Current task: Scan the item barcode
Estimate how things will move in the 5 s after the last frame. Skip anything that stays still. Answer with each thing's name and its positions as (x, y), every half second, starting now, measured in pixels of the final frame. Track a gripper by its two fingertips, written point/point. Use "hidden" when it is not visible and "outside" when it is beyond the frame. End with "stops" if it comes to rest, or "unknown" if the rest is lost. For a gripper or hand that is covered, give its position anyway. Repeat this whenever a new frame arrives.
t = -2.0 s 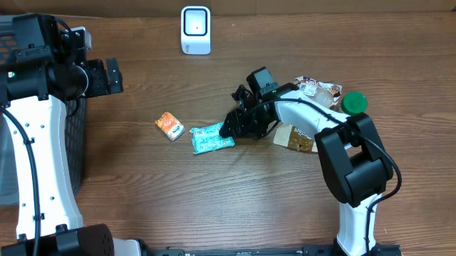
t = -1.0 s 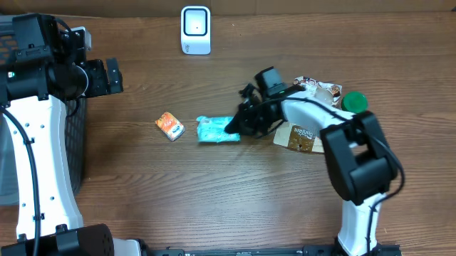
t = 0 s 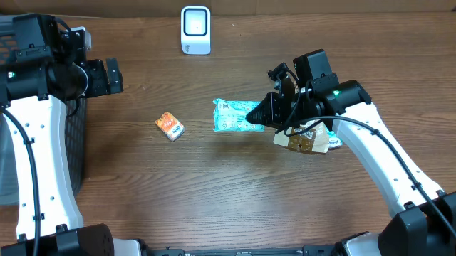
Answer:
teal wipes packet: (239, 116) (247, 84) (237, 28) hidden hidden hidden hidden (256, 14) (321, 66) (329, 102) (326, 110)
robot's right gripper: (252, 122)/(252, 122) (262, 101)/(262, 101) (258, 32)/(258, 32) outside outside outside (212, 14)/(212, 13) (291, 18)/(291, 18) (337, 74)/(337, 74) (338, 106)/(342, 108) (339, 106)/(355, 114)

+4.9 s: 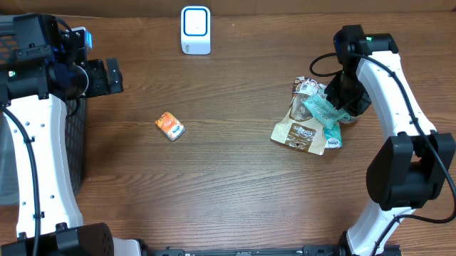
small orange tissue pack: (170, 126) (170, 126) (170, 126) (170, 126) (170, 126) (170, 126) (170, 126) (170, 126) (172, 126) (195, 120) (211, 117)
robot's right gripper: (339, 107)/(352, 114) (340, 86)/(365, 97) (312, 69)/(338, 78) (280, 72)/(306, 77) (225, 74)/(249, 73) (174, 110)/(190, 105) (176, 125)/(187, 121) (180, 127)/(185, 126) (183, 128)/(183, 128) (208, 123)/(208, 123) (217, 124)/(228, 125)

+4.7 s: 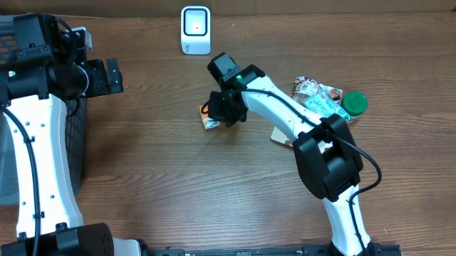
small orange tissue pack: (209, 116) (212, 118) (214, 119) (214, 119) (214, 119) (214, 119) (213, 121) (211, 124) (206, 99) (217, 80) (221, 84)
robot's right gripper: (220, 120)/(220, 120) (219, 123)/(229, 124) (238, 109)/(249, 109) (231, 103)/(245, 101) (225, 112)/(239, 109) (219, 121)/(230, 119) (220, 124)/(229, 124) (218, 129)/(218, 129) (214, 98)/(214, 98) (228, 90)/(228, 90) (229, 89)/(229, 89)

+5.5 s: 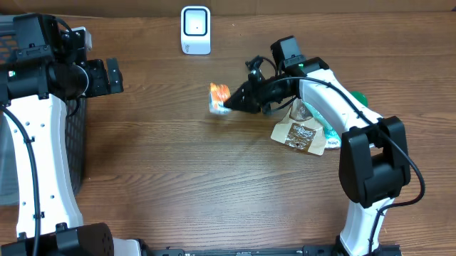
small orange tissue pack: (220, 99) (237, 58) hidden (194, 11) (188, 17) (206, 13) (261, 30) (312, 85) (322, 117) (319, 120) (319, 120)
robot's right gripper: (228, 108)/(228, 108) (242, 45)/(243, 45) outside (204, 18)/(204, 17) (201, 18)/(201, 18) (211, 21)/(211, 21) (293, 57)/(294, 57) (326, 100)/(326, 100) (317, 115)/(345, 125) (320, 100)/(351, 109) (330, 122)/(373, 128)

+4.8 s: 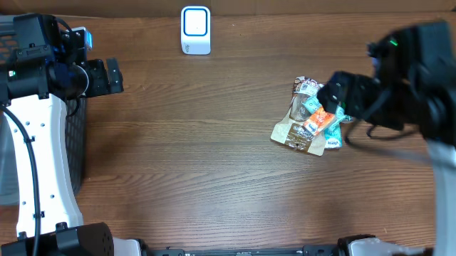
robot's left gripper: (81, 85)/(121, 77) (81, 85)/(121, 77) (81, 85)/(121, 77) (81, 85)/(121, 77) (81, 85)/(121, 77) (81, 85)/(121, 77) (81, 85)/(121, 77) (81, 85)/(121, 77) (93, 77)/(136, 75) (82, 70)/(133, 72) (96, 88)/(144, 93)
robot's right gripper: (324, 110)/(368, 118) (334, 123)/(378, 128) (330, 96)/(374, 94) (321, 126)/(361, 116) (309, 150)/(345, 137) (305, 152)/(339, 141) stops

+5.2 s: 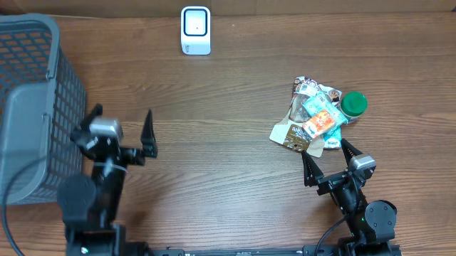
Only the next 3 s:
robot's left gripper: (102, 108)/(149, 113) (111, 134)/(156, 140) (119, 142)/(160, 148) (123, 146)/(163, 153) stops

